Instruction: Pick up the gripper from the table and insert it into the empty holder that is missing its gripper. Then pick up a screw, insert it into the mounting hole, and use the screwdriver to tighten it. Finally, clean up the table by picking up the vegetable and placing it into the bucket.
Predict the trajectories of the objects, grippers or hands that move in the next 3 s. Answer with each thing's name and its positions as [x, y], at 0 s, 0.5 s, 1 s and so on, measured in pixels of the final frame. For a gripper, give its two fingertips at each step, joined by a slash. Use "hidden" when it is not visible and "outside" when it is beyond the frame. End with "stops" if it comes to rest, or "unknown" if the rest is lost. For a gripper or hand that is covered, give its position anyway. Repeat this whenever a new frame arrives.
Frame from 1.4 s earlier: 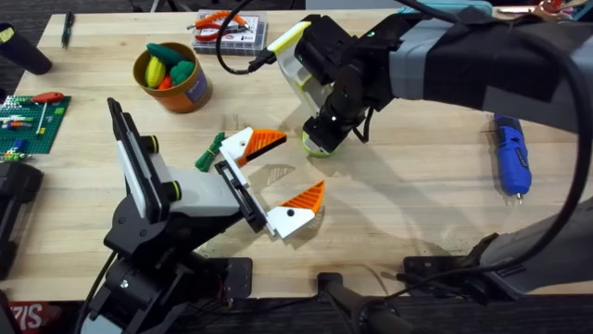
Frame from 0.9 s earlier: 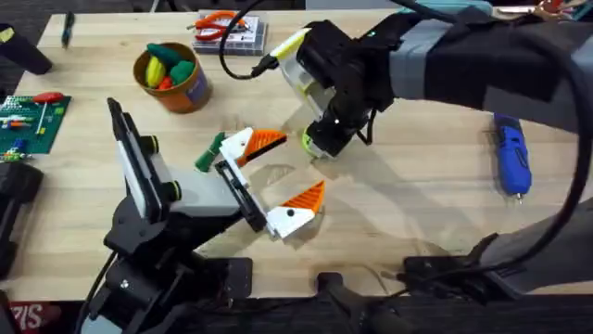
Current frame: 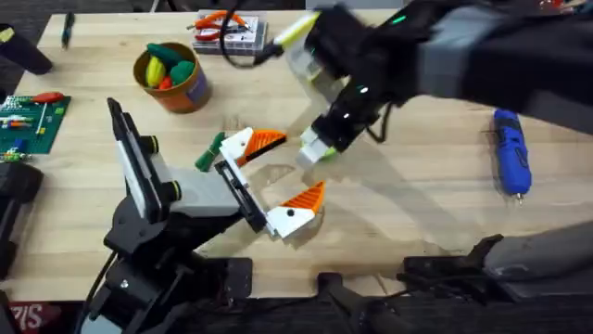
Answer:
left gripper: [286, 136]/[324, 181] [283, 133]/[322, 174] [278, 130]/[316, 168] stops
right gripper: [301, 148]/[305, 153] [322, 142]/[323, 148] [298, 160]/[302, 164] [302, 160]/[305, 165] [306, 159]/[309, 163] [310, 156]/[314, 161] [314, 153]/[318, 158]

